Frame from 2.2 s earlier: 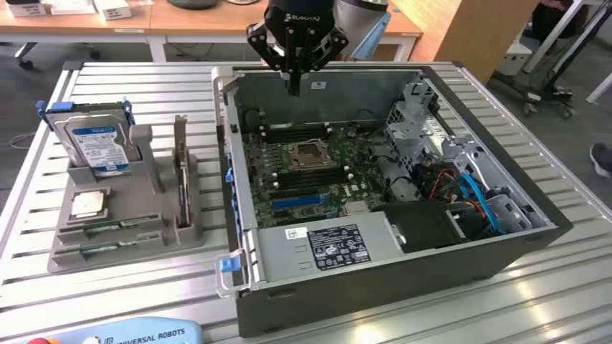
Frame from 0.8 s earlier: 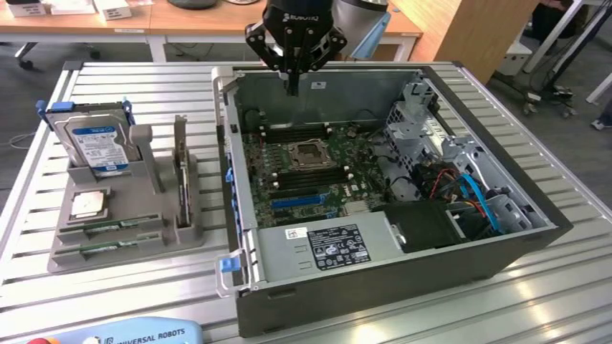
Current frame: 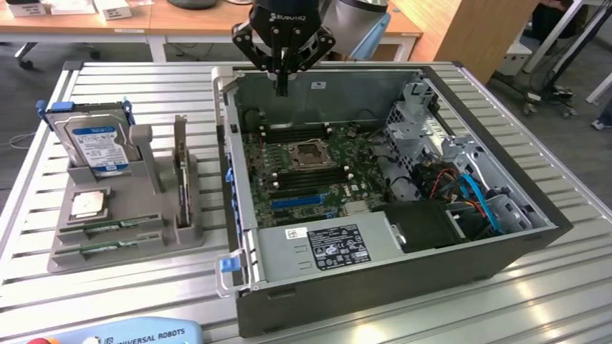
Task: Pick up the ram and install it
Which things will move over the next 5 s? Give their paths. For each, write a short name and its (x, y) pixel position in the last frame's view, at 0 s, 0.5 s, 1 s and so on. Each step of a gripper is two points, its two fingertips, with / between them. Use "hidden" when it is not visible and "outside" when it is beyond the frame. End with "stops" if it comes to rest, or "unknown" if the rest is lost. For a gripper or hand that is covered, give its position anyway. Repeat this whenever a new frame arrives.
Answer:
gripper: (281, 92)/(281, 92) (274, 92)/(274, 92) (266, 92)/(266, 92) (259, 93)/(259, 93) (250, 93)/(250, 93) (241, 93)/(241, 93) (226, 94)/(226, 94) (215, 95)/(214, 95) (202, 95)/(202, 95) (188, 96)/(187, 96) (172, 96)/(171, 96)

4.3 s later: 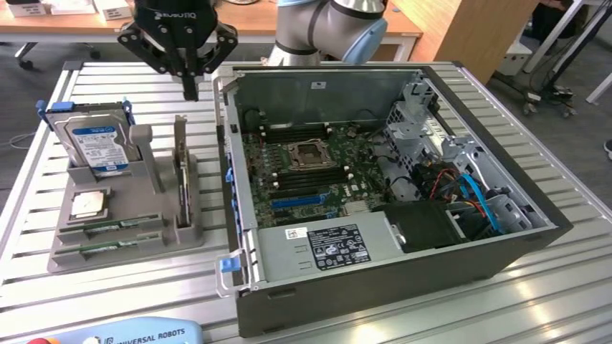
gripper: (193, 96)/(193, 96) (178, 96)/(178, 96) (163, 97)/(162, 97) (150, 97)/(150, 97) (137, 98)/(137, 98) (126, 99)/(126, 99) (115, 99)/(115, 99) (106, 100)/(105, 100) (97, 100)/(97, 100) (91, 100)/(90, 100) (86, 100)/(86, 100)

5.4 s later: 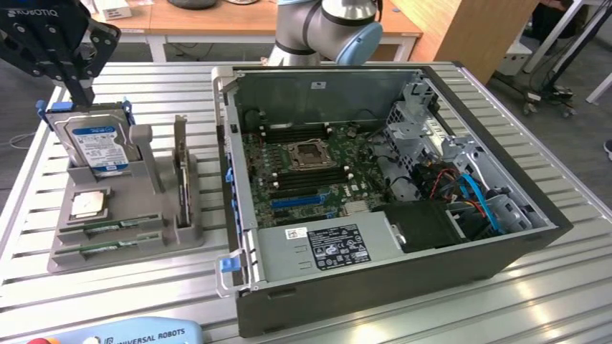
gripper: (86, 100)/(86, 100) (86, 100)/(86, 100) (86, 102)/(86, 102) (85, 105)/(85, 105) (84, 107)/(84, 107) (84, 110)/(83, 110) (83, 113)/(82, 113) (82, 116)/(81, 116) (81, 118)/(81, 118) (80, 121)/(80, 121) (79, 123)/(79, 123)

